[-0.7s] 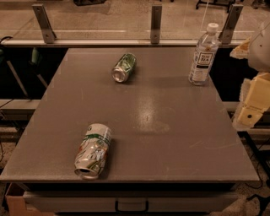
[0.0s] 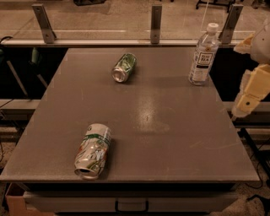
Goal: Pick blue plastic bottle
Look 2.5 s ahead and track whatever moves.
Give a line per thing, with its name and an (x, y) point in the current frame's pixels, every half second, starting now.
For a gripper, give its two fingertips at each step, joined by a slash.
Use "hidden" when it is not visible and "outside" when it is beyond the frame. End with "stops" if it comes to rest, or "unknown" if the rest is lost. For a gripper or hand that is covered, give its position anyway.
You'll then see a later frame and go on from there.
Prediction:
clear plastic bottle with white cap: (204, 57) (204, 57) (204, 57) (204, 57) (204, 57) (197, 53)
robot gripper: (237, 114)/(235, 49) (230, 90)/(239, 36) (221, 79)/(234, 34) (212, 72)/(224, 35) (200, 67)/(211, 40) (191, 58)/(198, 42)

